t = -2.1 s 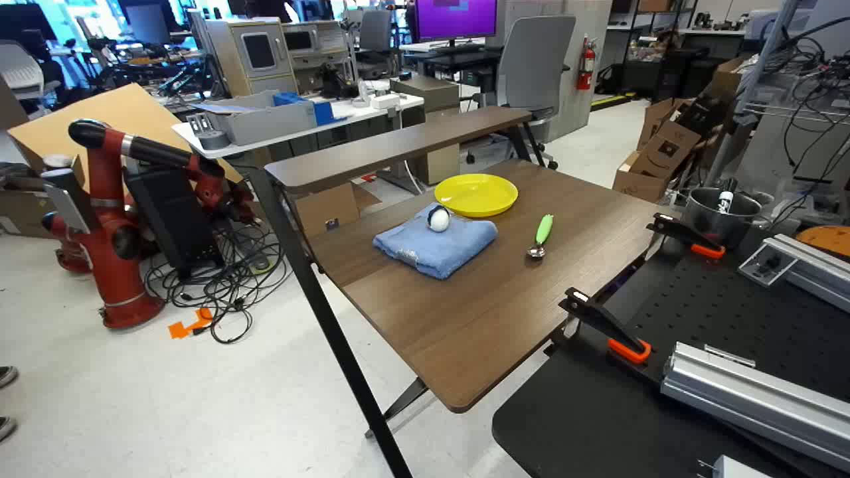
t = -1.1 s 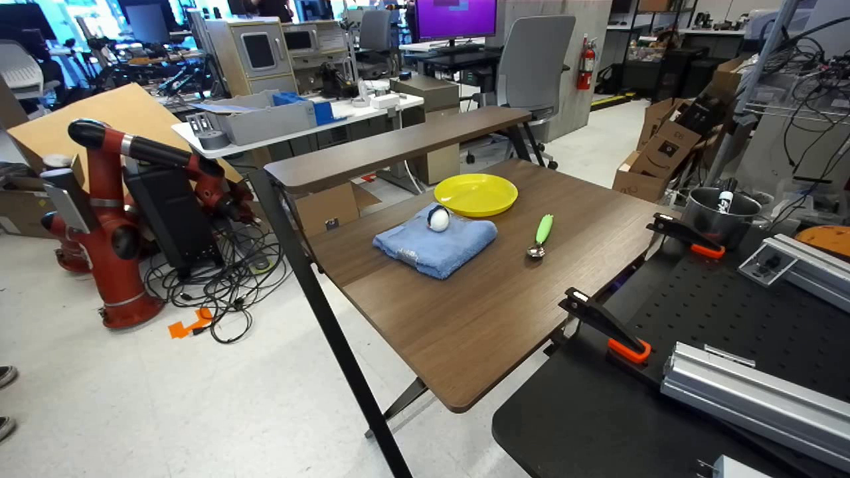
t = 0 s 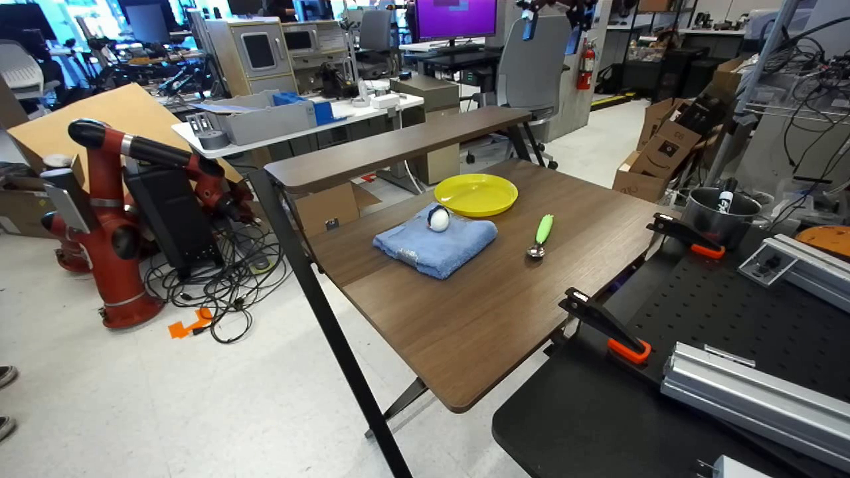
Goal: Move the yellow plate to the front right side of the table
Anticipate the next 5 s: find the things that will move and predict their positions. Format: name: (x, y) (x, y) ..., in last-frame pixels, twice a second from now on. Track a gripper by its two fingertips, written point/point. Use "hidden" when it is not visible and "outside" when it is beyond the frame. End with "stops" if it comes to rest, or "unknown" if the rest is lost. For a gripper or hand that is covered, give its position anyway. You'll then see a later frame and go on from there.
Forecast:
yellow plate: (475, 195) (475, 195) (475, 195) (475, 195) (475, 195) (478, 193) (471, 183) (471, 182) (480, 180) (503, 185) (510, 189)
gripper: (571, 54)/(531, 42) (539, 97)/(499, 91) (530, 136)/(491, 135) (532, 162)/(494, 165) (532, 179)/(496, 183) (521, 184)/(505, 187) (511, 180)/(509, 180) (509, 176)/(507, 177) (517, 171)/(515, 171) (543, 171)/(541, 171) (586, 156)/(584, 156)

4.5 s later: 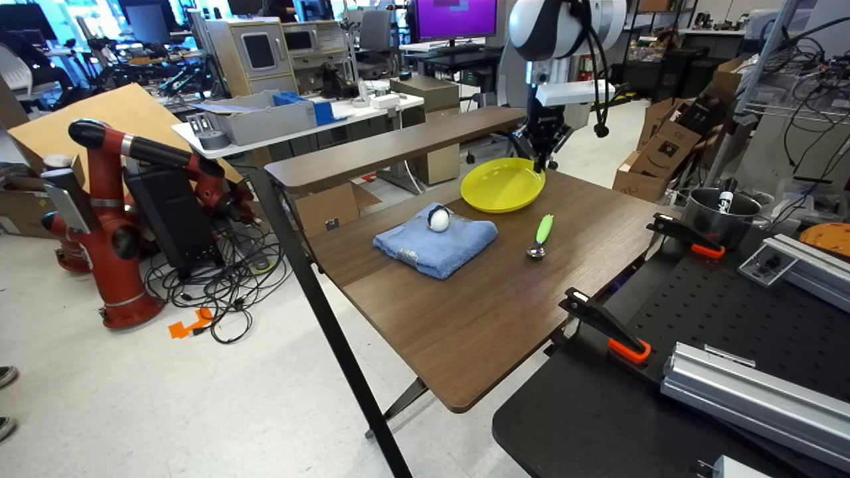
yellow plate: (502, 185) (510, 189) (517, 193) (523, 197) (523, 197) (522, 195) (518, 192) (515, 188) (512, 175) (506, 153) (519, 166)
gripper: (541, 171)/(539, 172) (584, 156)/(582, 157) (596, 161)/(589, 161) (600, 166)/(575, 169) (585, 174)/(552, 177) (567, 182)/(548, 184) (554, 186)/(552, 186) (551, 181)/(549, 181) (548, 158)/(547, 159) (545, 139)/(543, 139) (556, 152)/(555, 152)

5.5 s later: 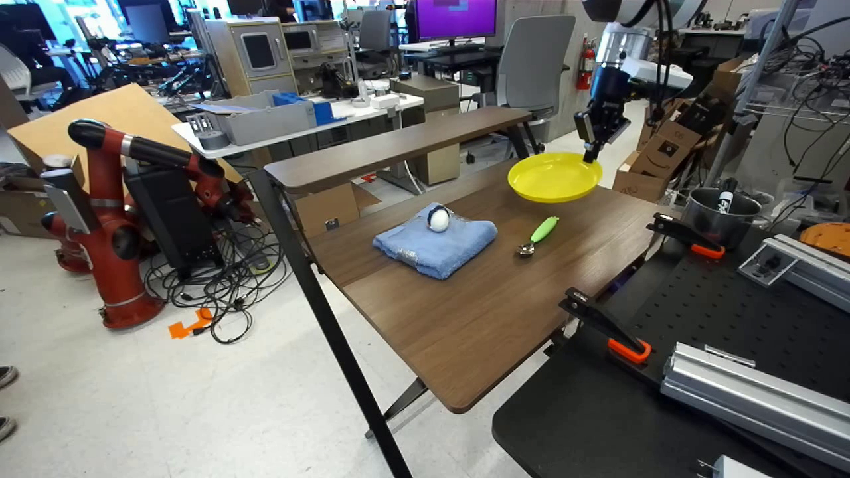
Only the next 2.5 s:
gripper: (591, 163)/(590, 163) (600, 177)/(599, 177) (598, 187)/(597, 187) (598, 185)/(584, 185) (609, 173)/(578, 171) (612, 145)/(580, 141)

